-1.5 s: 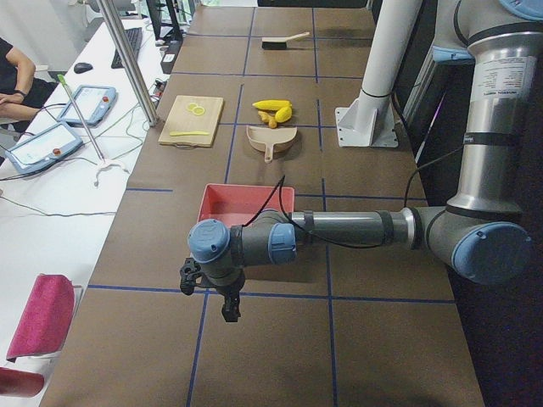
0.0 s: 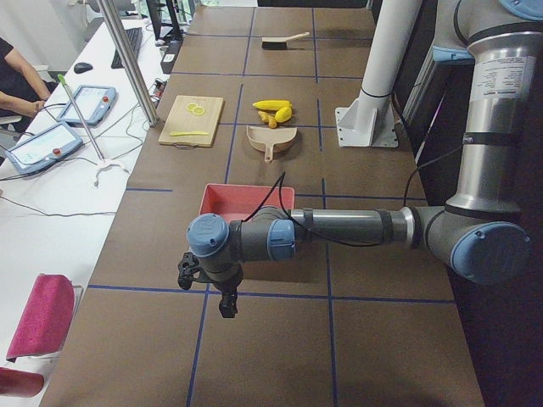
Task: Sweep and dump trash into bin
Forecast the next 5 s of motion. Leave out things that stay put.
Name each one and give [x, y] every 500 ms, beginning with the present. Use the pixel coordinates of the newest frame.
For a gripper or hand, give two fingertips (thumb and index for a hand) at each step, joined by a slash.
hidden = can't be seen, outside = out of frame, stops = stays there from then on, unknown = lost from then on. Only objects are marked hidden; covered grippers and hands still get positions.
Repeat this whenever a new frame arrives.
robot's left gripper: [235, 310]/[239, 279] [225, 290]/[232, 259] [226, 245]/[239, 220] [230, 196]/[248, 178] [232, 166]/[252, 152] [231, 150]/[253, 139] [232, 144]/[255, 137] stops
robot's right gripper: [272, 4]/outside [270, 3]/outside [267, 1]/outside [265, 1]/outside [272, 8]/[273, 4] [280, 21]/[282, 15] [287, 29]/[289, 22] [290, 38]/[291, 31] [292, 43]/[294, 36] stops

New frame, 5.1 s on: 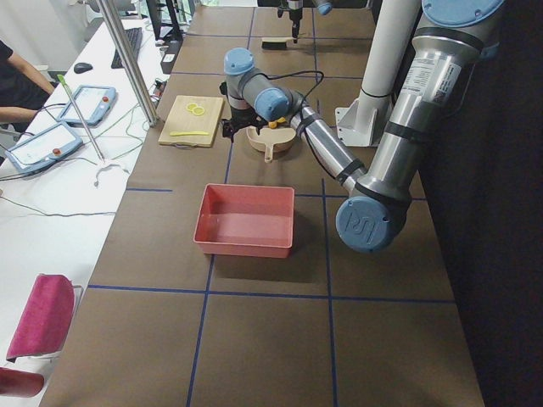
wooden hand brush with black bristles: [280, 42] [280, 41] [279, 40] [278, 39] [276, 39] [273, 40] [270, 41] stops
robot's left gripper: [233, 141]/[257, 134] [233, 141]/[257, 134] [233, 142]/[257, 135] [241, 139]/[265, 134] [254, 135]/[277, 132] [254, 137]/[275, 136] [252, 146]/[273, 146] [259, 152]/[279, 151] [260, 155]/[280, 154] [260, 160]/[274, 160] [258, 160]/[266, 161]
robot's right gripper: [297, 43]/[298, 37] [297, 43]/[298, 39] [297, 42]/[297, 40] [295, 41]/[296, 39] [294, 42]/[294, 40] [291, 42]/[291, 40] [287, 43]/[287, 41] stops

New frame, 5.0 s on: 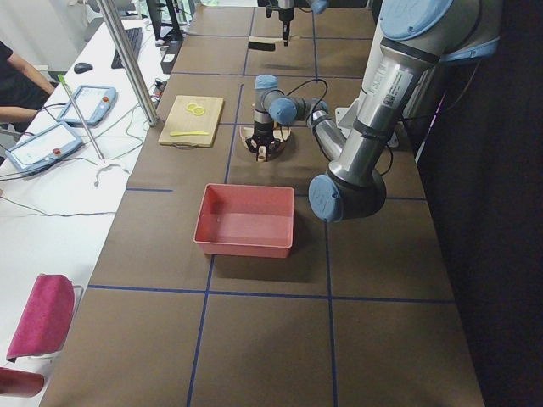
wooden hand brush with black bristles: [268, 42] [269, 51] [271, 59] [273, 68] [276, 77] [279, 82] hidden hidden hidden hidden hidden
beige dustpan: [265, 141] [270, 140] [275, 139] [277, 139] [277, 138] stops
yellow corn cob: [271, 105] [271, 105] [271, 105] [271, 105] [271, 105] [271, 105] [271, 106] [271, 108] [271, 109] [270, 116] [269, 122]
yellow lemon-like toy food: hidden hidden [283, 114] [283, 114] [283, 114] [283, 114] [284, 115] [284, 116] [285, 116] [287, 122] [288, 127]
tan ginger root: hidden hidden [267, 119] [267, 119] [267, 119] [267, 119] [267, 119] [267, 119] [267, 120] [267, 126] [267, 131]
robot's left gripper: [258, 160]/[266, 161] [260, 159]/[268, 159] [270, 158]/[278, 158] [273, 158]/[280, 158] [271, 158]/[279, 158] [268, 158]/[275, 158] stops
robot's right gripper: [287, 45]/[287, 43] [289, 52]/[289, 50] [290, 60]/[291, 58] [292, 72]/[293, 69] [297, 78]/[297, 75] [300, 81]/[300, 78] [306, 87]/[306, 84] [307, 94]/[306, 90] [308, 100]/[307, 96] [309, 106]/[308, 102] [309, 113]/[308, 109]

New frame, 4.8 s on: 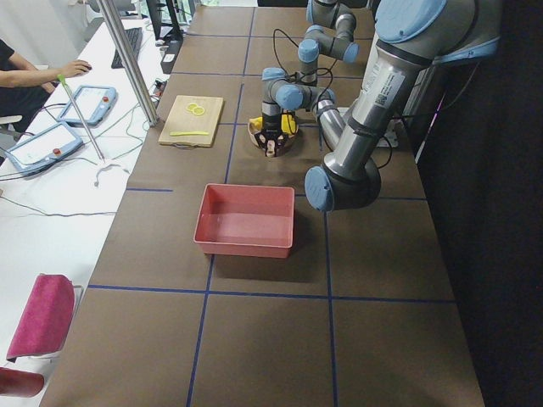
wooden hand brush with black bristles: hidden hidden hidden hidden hidden hidden [282, 102] [276, 94] [269, 85] [265, 76] [261, 66]
beige dustpan: [273, 137] [273, 136] [273, 136] [273, 136] [273, 136] [273, 135] [274, 134] [273, 134] [272, 134] [267, 130] [260, 124]
yellow corn cob: [269, 121] [269, 123] [270, 126] [270, 128] [271, 127] [272, 125] [272, 123] [271, 123] [270, 124] [266, 120] [259, 114]
tan ginger root: [267, 131] [267, 133] [267, 134] [267, 136] [267, 135] [267, 134] [266, 133] [265, 133] [264, 133] [260, 129] [255, 123]
robot's right gripper: [309, 110]/[308, 106] [308, 117]/[308, 113] [309, 119]/[307, 115] [308, 122]/[307, 118] [307, 116]/[306, 113] [307, 112]/[306, 109] [307, 112]/[306, 109] [304, 107]/[303, 104] [297, 91]/[296, 88] [286, 79]/[286, 76] [281, 69]/[280, 66]

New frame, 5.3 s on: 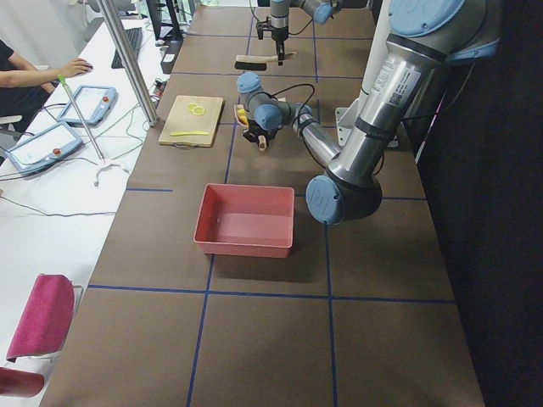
wooden hand brush with black bristles: [259, 61] [258, 53] [258, 45] [263, 43] [266, 42] [270, 41] stops
beige dustpan: [257, 121] [244, 116] [232, 112] [225, 135] [225, 163] [225, 191] [226, 220] [223, 224] [224, 229] [228, 233] [233, 237]
yellow corn cob: [256, 111] [241, 104] [227, 99] [218, 119] [219, 146] [220, 173] [222, 200] [224, 206] [227, 212] [242, 212] [262, 209]
yellow lemon-like toy food: hidden hidden hidden [238, 129] [241, 154] [244, 181] [247, 208] [244, 214] [245, 222] hidden hidden
tan ginger root: [252, 120] [239, 115] [226, 112] [219, 136] [219, 164] [219, 192] [219, 220] [216, 222] [218, 224] [226, 223] [236, 220]
person's left hand: outside outside [37, 64]/[44, 69] [16, 52]/[10, 55] stops
person's right hand: [83, 63]/[92, 65] [60, 63]/[70, 67] [38, 63]/[47, 68] [22, 53]/[30, 58] [21, 53]/[30, 58] [22, 54]/[31, 59] [22, 55]/[31, 59] [21, 57]/[29, 61] stops
robot's left gripper: [261, 146]/[268, 145] [257, 132]/[265, 130] [250, 139]/[258, 136] [250, 165]/[258, 161] [255, 194]/[264, 189] [262, 220]/[271, 214] [258, 250]/[268, 245] [250, 251]/[261, 249] [246, 257]/[257, 256] [251, 251]/[263, 251] [254, 251]/[267, 253]
robot's right gripper: [281, 65]/[280, 61] [280, 57]/[279, 54] [279, 48]/[278, 45] [284, 46]/[283, 43] [290, 42]/[289, 39] stops

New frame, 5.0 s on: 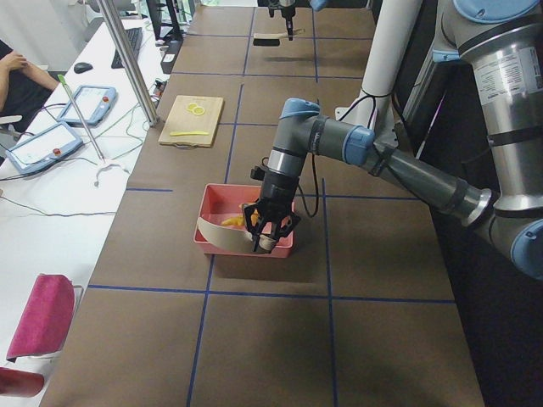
wooden hand brush with black bristles: [272, 38] [272, 40] [274, 43] [276, 45] [277, 45] [279, 48] stops
beige dustpan: [232, 237] [236, 217] [239, 192] [242, 171] [240, 166] [237, 161] [239, 148] [243, 132] [249, 129] [256, 129] [259, 132]
person's left hand: [14, 53]/[8, 58] [22, 59]/[22, 65] [36, 67]/[40, 74] [51, 75]/[57, 81] stops
person's right hand: [18, 54]/[25, 58] [27, 60]/[37, 66] [39, 68]/[49, 73] [50, 75]/[59, 79] stops
robot's left gripper: [254, 252]/[266, 253] [253, 238]/[266, 240] [258, 210]/[269, 211] [258, 196]/[269, 196] [255, 191]/[266, 191] [252, 186]/[263, 186] [248, 173]/[259, 173] [251, 156]/[261, 156] [250, 144]/[259, 144] [253, 150]/[261, 150] [257, 156]/[265, 156]
robot's right gripper: [292, 40]/[291, 37] [292, 40]/[291, 38] [293, 44]/[293, 42] [295, 45]/[295, 43] [295, 46]/[295, 44] [295, 47]/[295, 44] [291, 45]/[291, 38] [275, 30]/[276, 24] [267, 21]/[269, 15] [265, 13]/[265, 6] [264, 5]/outside

